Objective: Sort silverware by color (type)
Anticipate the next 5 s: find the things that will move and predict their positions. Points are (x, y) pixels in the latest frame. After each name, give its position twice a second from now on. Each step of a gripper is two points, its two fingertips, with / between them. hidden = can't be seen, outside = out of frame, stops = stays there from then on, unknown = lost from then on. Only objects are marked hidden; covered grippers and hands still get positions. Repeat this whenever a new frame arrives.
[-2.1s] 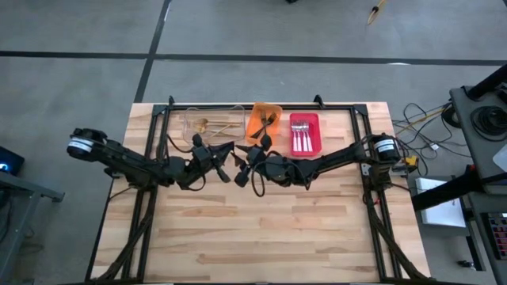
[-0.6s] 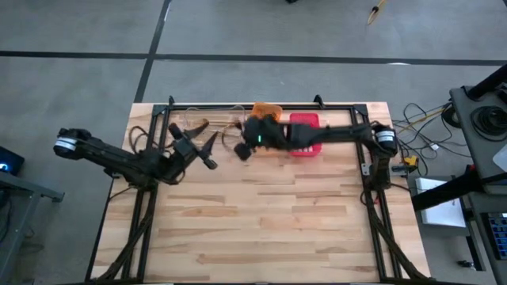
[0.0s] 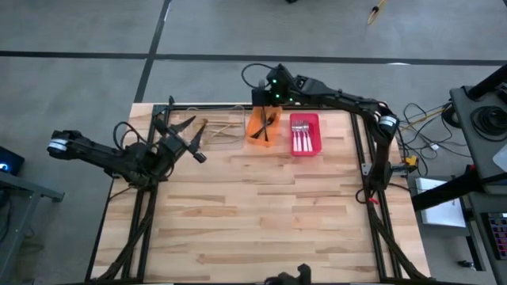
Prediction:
black fork: (263, 113) (256, 116) (259, 119) (263, 122) (264, 124) stops
robot's left gripper: (196, 116)/(204, 123) (196, 116)/(204, 123) (192, 114)/(201, 121) (192, 114)/(200, 121) (192, 114)/(200, 121) (192, 114)/(200, 121) (195, 116)/(203, 123) (208, 131)/(214, 141) (216, 154)/(218, 165) (211, 178)/(211, 189) (198, 157)/(198, 165)
robot's right gripper: (260, 102)/(260, 102) (254, 106)/(254, 106) (257, 110)/(257, 110) (264, 116)/(264, 116) (264, 120)/(265, 120) (262, 120)/(267, 120) (254, 123)/(259, 120) (246, 137)/(249, 133) (246, 165)/(247, 160) (259, 179)/(260, 174) (278, 163)/(278, 158)

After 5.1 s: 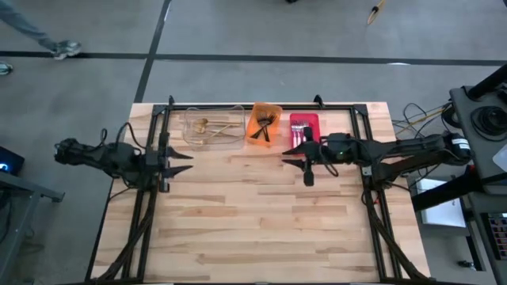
robot's left gripper: (195, 159)/(195, 166) (187, 157)/(187, 157) (189, 158)/(189, 158) (199, 161)/(199, 161) (198, 155)/(198, 155) stops
robot's right gripper: (281, 161)/(281, 156) (297, 163)/(297, 157) (310, 163)/(310, 158) (320, 164)/(321, 159) (317, 169)/(317, 164) (315, 170)/(315, 165) (313, 171)/(314, 166) (313, 168)/(314, 163) (316, 165)/(317, 160) stops

